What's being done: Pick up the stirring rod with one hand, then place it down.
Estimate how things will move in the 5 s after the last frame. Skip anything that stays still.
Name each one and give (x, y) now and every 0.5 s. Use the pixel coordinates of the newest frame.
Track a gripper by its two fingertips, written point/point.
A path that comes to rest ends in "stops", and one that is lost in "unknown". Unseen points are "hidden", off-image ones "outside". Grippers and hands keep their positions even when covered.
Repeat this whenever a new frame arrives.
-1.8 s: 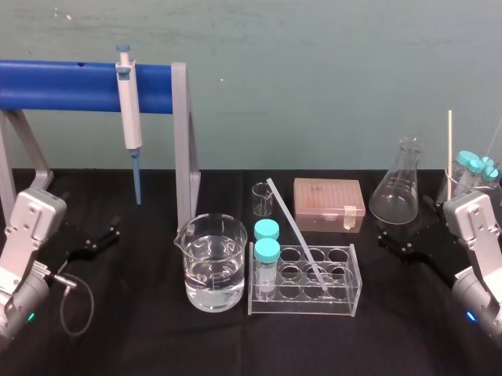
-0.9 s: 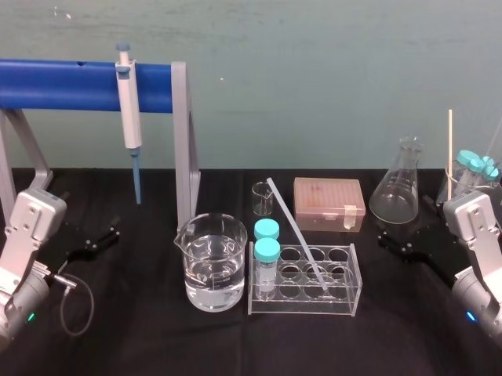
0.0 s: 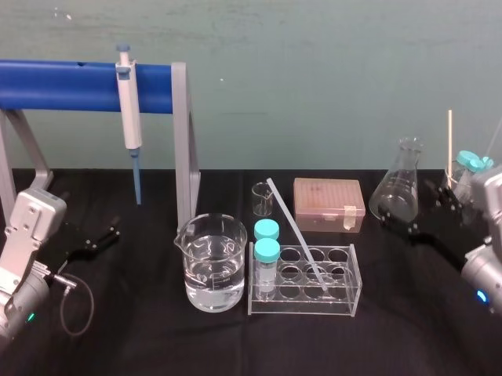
white stirring rod: (298, 234) (298, 234) (298, 234) (298, 234) (298, 234) (298, 234) (298, 234) (299, 229) (304, 216) (316, 190) (337, 162)
robot's right gripper: (379, 204)/(421, 185) (330, 176)/(364, 158) (282, 195)/(309, 171) (259, 207)/(284, 182) (257, 213)/(282, 188) (258, 210)/(280, 189) (264, 204)/(275, 194) (271, 201)/(273, 198) (276, 187)/(279, 184) (296, 157)/(299, 155) (320, 123)/(323, 121)

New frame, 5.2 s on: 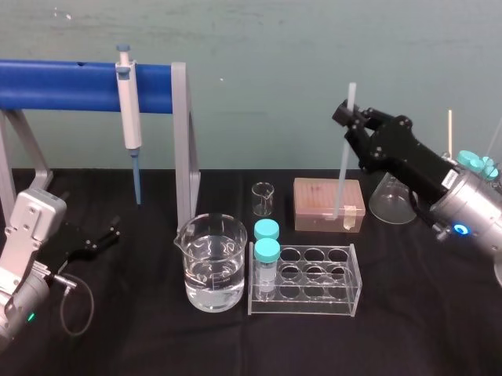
white stirring rod: (345, 150) (349, 148) (354, 146) (357, 145) (357, 146) (357, 148) (356, 151) (344, 165) (327, 190) (318, 201) (314, 215)
robot's right gripper: (335, 109)/(338, 107) (354, 101)/(357, 99) (352, 101)/(355, 99) (348, 103)/(351, 101) (348, 103)/(351, 101) (348, 106)/(350, 104) (346, 109)/(349, 107) (333, 127)/(335, 124) (315, 153)/(317, 150) (307, 165)/(309, 163) (301, 180)/(303, 178)

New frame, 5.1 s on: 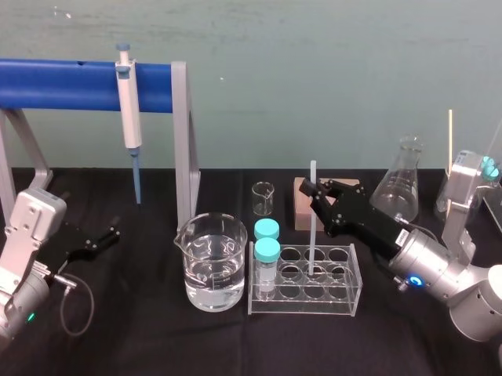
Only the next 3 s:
white stirring rod: (313, 218) (313, 224) (313, 229) (312, 229) (304, 230) stops
robot's right gripper: (300, 183)/(303, 180) (301, 188)/(304, 186) (301, 193)/(304, 190) (300, 193)/(304, 190) (291, 197)/(307, 183) (287, 202)/(313, 179) (339, 172)/(378, 157)

